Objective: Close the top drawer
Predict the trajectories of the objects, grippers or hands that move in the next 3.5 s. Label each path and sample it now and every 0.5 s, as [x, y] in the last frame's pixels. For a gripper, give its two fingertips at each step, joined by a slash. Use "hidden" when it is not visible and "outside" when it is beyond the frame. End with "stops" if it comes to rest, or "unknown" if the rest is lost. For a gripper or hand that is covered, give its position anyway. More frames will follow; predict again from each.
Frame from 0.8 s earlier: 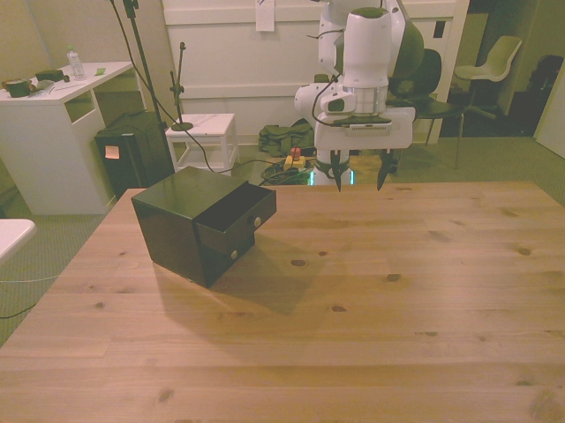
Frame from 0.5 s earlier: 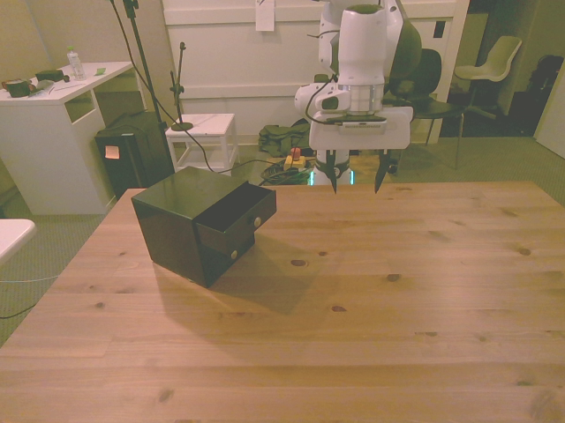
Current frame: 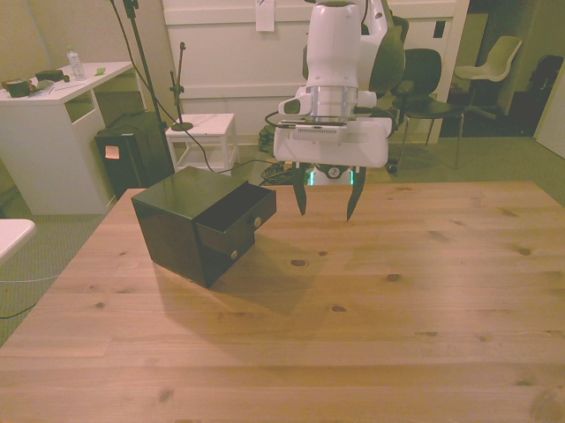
black drawer with round knob: [223, 212] [223, 212] [223, 212] [223, 212] [222, 211] [214, 208] [202, 204] [198, 202]
gripper: [306, 210]/[347, 215] [279, 214]/[319, 221] [276, 217]/[315, 226] [275, 216]/[302, 224] [273, 211]/[281, 214] [259, 206]/[259, 206] [253, 199]/[253, 199] [255, 190]/[255, 190]

